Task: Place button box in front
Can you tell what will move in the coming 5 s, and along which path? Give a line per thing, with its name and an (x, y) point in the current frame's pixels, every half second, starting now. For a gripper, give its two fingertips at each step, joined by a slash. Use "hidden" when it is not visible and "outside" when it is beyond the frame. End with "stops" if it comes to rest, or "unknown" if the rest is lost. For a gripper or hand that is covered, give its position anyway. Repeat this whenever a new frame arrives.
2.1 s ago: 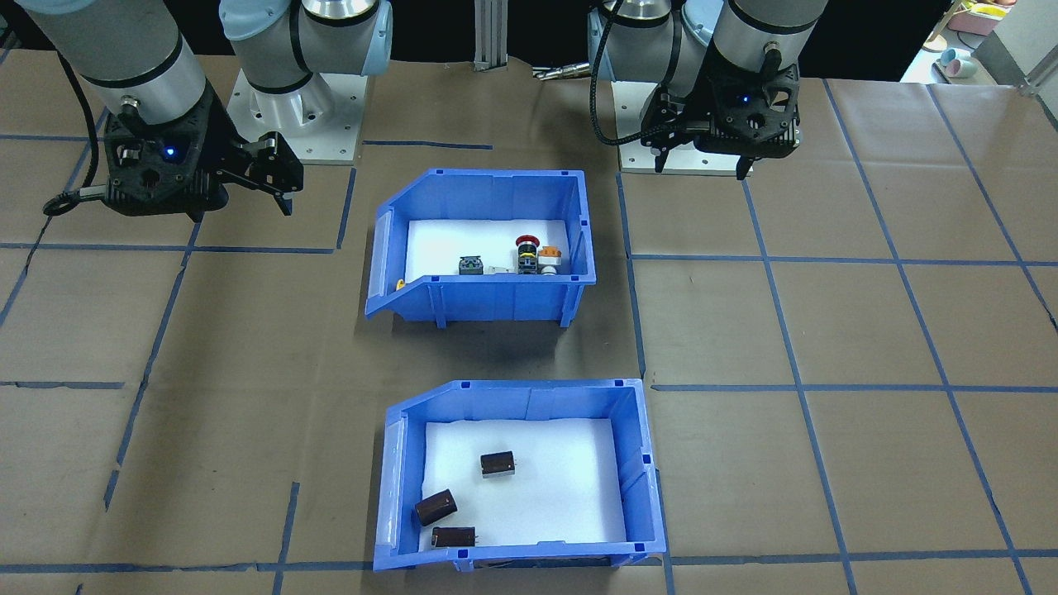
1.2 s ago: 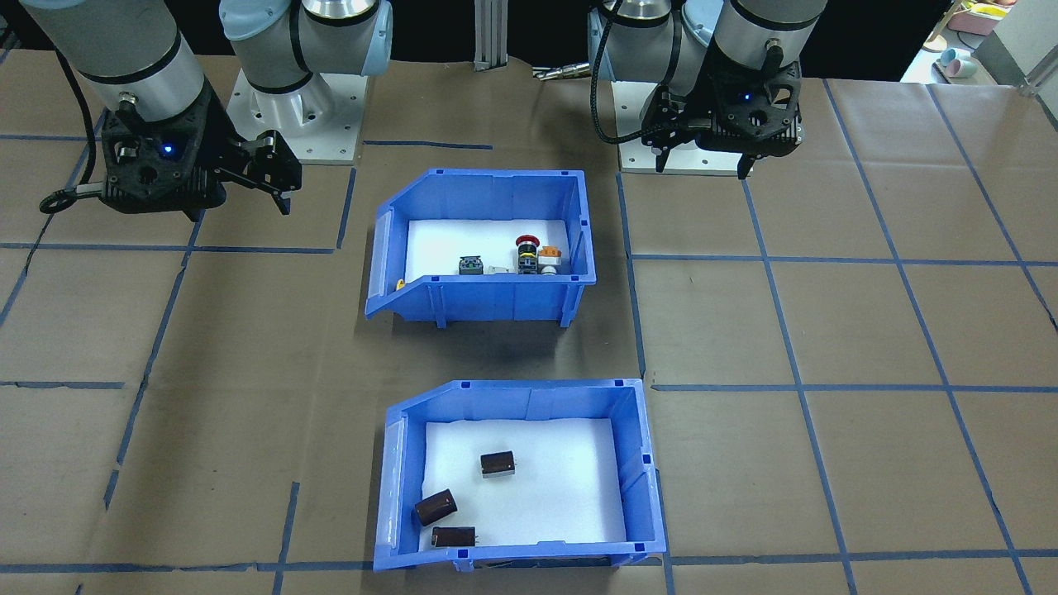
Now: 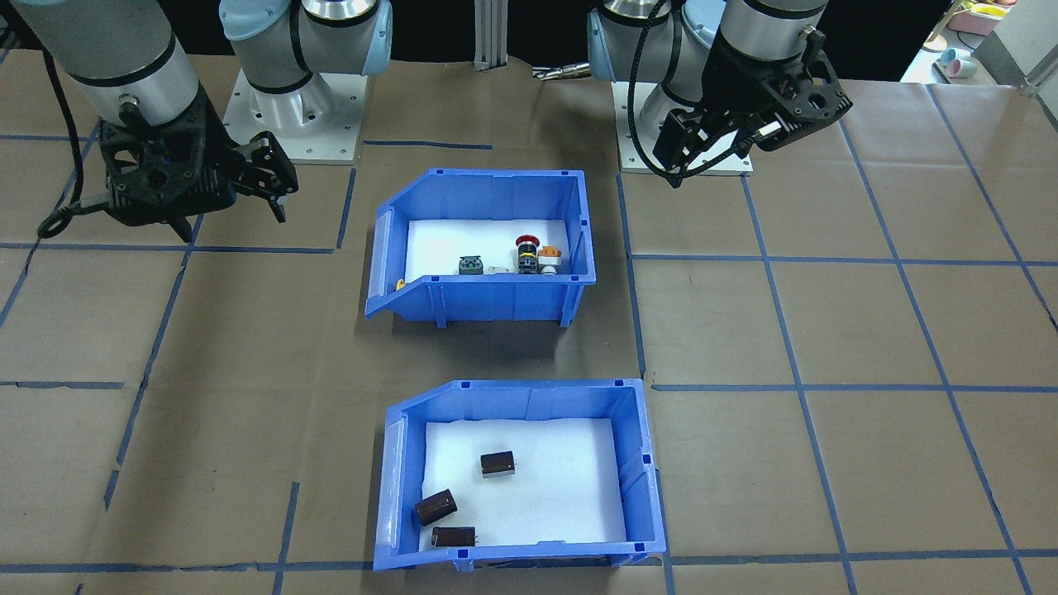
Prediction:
blue bin with push buttons: (483, 248) (483, 248) (483, 248) (483, 248) (483, 248) (482, 250) (481, 252) (480, 254) (473, 253) (482, 255) (539, 272)
blue bin with black capacitors: (521, 474) (521, 474) (521, 474) (521, 474) (521, 474) (521, 474) (521, 474) (521, 474) (518, 480) (476, 489) (316, 509)
left gripper: (187, 240)/(281, 221) (217, 336)/(279, 322) (256, 425)/(288, 412) (389, 427)/(405, 395) (522, 429)/(523, 379) (541, 429)/(541, 385) (548, 428)/(547, 395) (555, 427)/(553, 404) (549, 426)/(548, 408) (501, 431)/(502, 416) (326, 458)/(334, 443)
right gripper: (674, 185)/(741, 157) (656, 174)/(709, 143) (636, 165)/(675, 131) (595, 178)/(618, 138) (553, 190)/(561, 145) (543, 196)/(548, 158) (537, 200)/(540, 171) (531, 204)/(532, 185) (532, 200)/(532, 186) (542, 201)/(544, 189) (580, 217)/(584, 206)

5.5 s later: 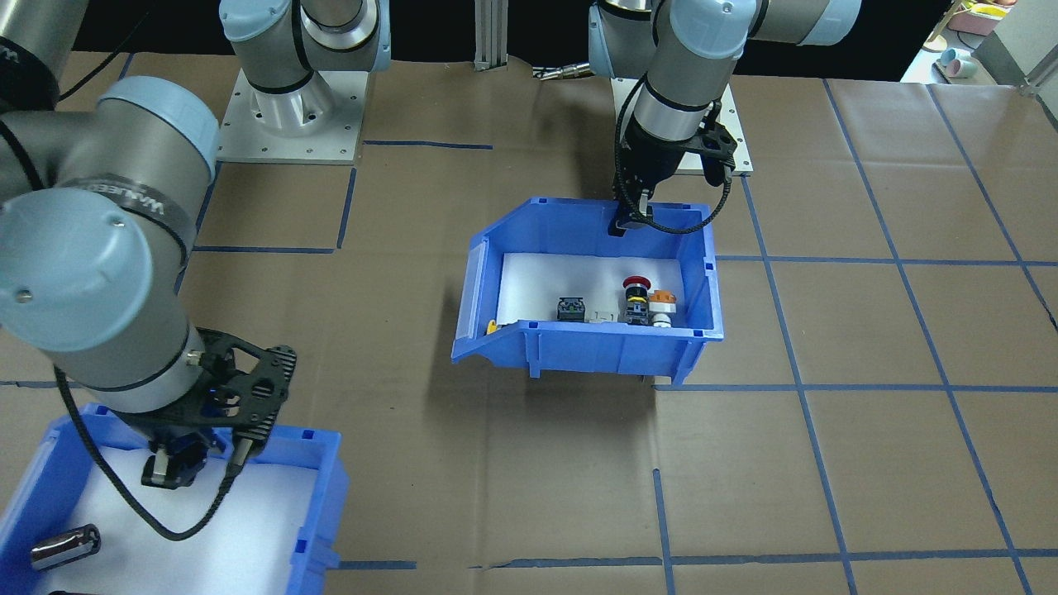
blue bin with push buttons: (592, 288) (560, 351) (529, 414) (505, 462) stops
blue bin with black capacitors: (165, 527) (144, 472) (122, 417) (111, 372) (133, 354) (159, 325) (212, 299) (267, 280) (327, 270) (381, 264) (417, 270)
left gripper: (162, 483)/(175, 468) (122, 425)/(134, 412) (82, 368)/(93, 355) (62, 321)/(71, 310) (96, 302)/(104, 292) (136, 269)/(142, 259) (207, 240)/(211, 230) (276, 220)/(279, 210) (345, 213)/(346, 202) (405, 210)/(405, 199) (439, 219)/(439, 207)
right gripper: (617, 233)/(622, 221) (597, 296)/(599, 284) (577, 360)/(576, 347) (559, 408)/(556, 395) (551, 410)/(546, 397) (555, 401)/(553, 388) (592, 373)/(626, 341) (635, 333)/(696, 298) (686, 279)/(761, 260) (721, 229)/(807, 224) (710, 194)/(793, 195)

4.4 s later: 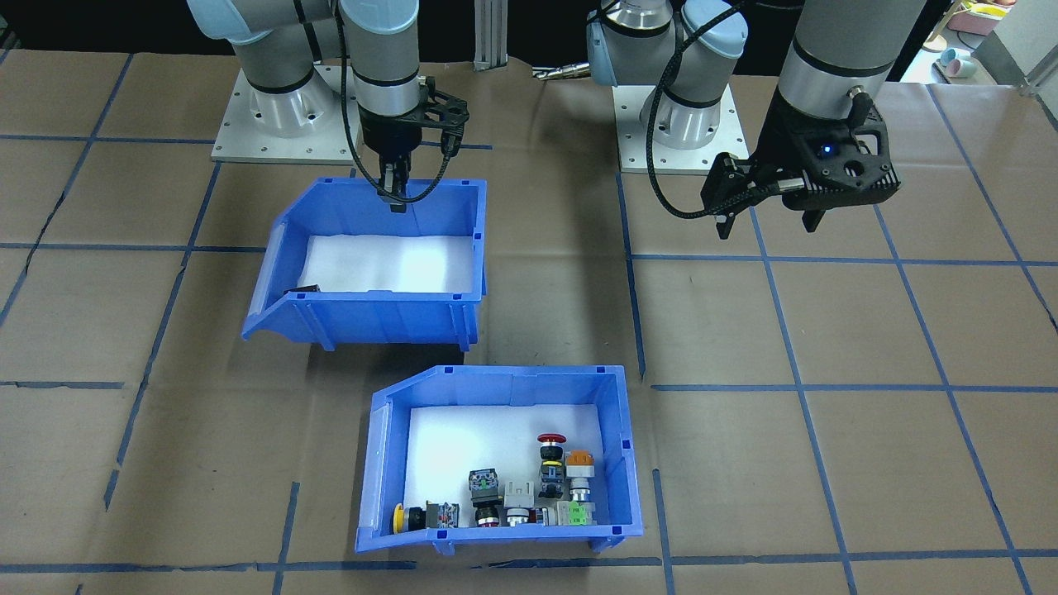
blue bin with black capacitors: (372, 263) (408, 269) (423, 271) stops
left gripper: (397, 208)/(397, 197) (431, 217)/(431, 205) (444, 224)/(444, 206) (445, 230)/(445, 201) (446, 236)/(446, 197) (411, 235)/(419, 187) (342, 226)/(373, 188) (266, 216)/(323, 192) (189, 205)/(273, 196) (174, 192)/(262, 191) (173, 189)/(262, 192)
right gripper: (724, 238)/(810, 231) (713, 203)/(797, 202) (700, 184)/(783, 186) (685, 174)/(768, 176) (669, 165)/(754, 166) stops

